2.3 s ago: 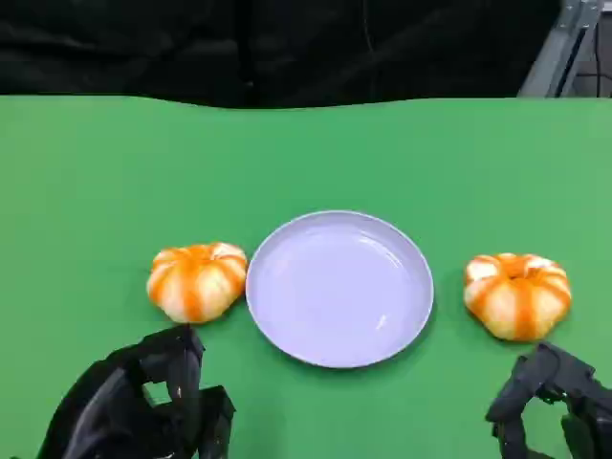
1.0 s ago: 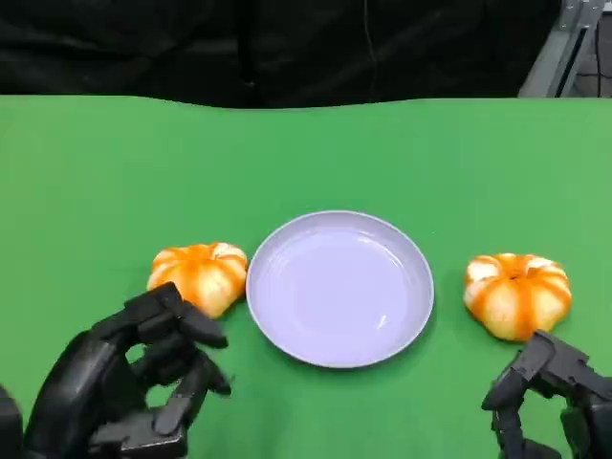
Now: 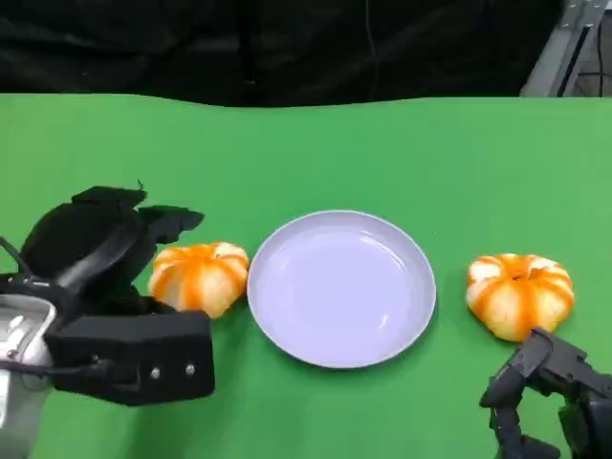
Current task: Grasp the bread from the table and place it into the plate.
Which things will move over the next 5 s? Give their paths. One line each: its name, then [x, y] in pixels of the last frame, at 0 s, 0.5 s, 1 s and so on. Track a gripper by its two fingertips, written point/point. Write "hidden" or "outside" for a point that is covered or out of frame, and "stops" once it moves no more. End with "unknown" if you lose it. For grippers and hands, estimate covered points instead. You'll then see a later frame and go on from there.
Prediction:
orange-striped bread bun: [197, 281] [197, 281] [199, 281] [199, 281] [198, 280] [198, 281] [199, 280] [193, 272] [213, 223] [282, 212] [310, 223]
left gripper: [182, 319]/[202, 218] [188, 323]/[210, 245] [198, 328]/[222, 258] [204, 321]/[221, 245] [201, 325]/[212, 249] [201, 331]/[210, 258] [205, 326]/[213, 259] [204, 314]/[202, 255] [220, 267]/[215, 207] [283, 259]/[282, 194] [308, 269]/[314, 204]

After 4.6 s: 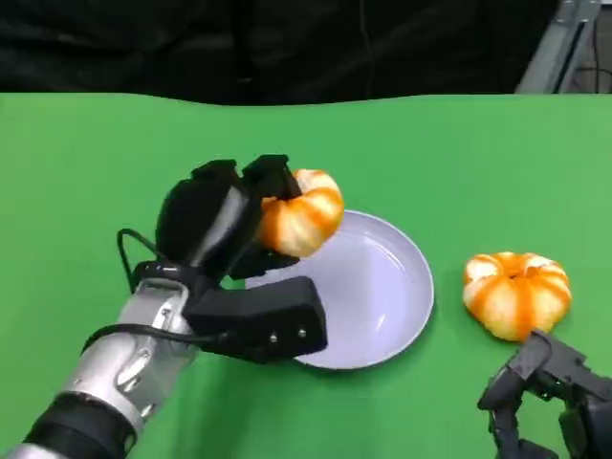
orange-striped bread bun: [297, 212] [314, 226] [330, 240] [343, 251] [343, 251] [342, 271] [339, 284] [332, 295] stops
left gripper: [297, 259]/[297, 194] [311, 271]/[318, 207] [325, 284]/[338, 220] [336, 294]/[356, 230] [336, 294]/[357, 230] [332, 309]/[352, 252] [324, 318]/[347, 249] [320, 323]/[345, 246] [324, 319]/[348, 242] [335, 311]/[350, 235] [340, 286]/[345, 213]
right gripper: [492, 427]/[480, 405] [488, 424]/[476, 403] [483, 422]/[471, 401] [479, 420]/[468, 400] [479, 421]/[468, 401] [479, 423]/[468, 403] [480, 423]/[468, 403] [480, 423]/[468, 403] [481, 424]/[470, 404] stops

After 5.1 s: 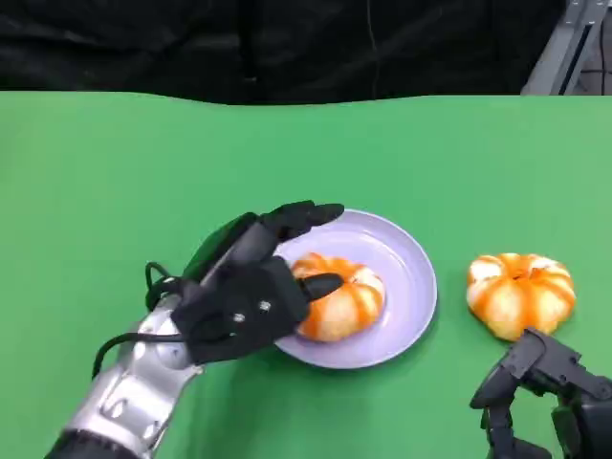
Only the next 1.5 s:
left gripper: [341, 280]/[343, 208] [308, 257]/[302, 191] [236, 343]/[224, 283] [164, 429]/[146, 376]

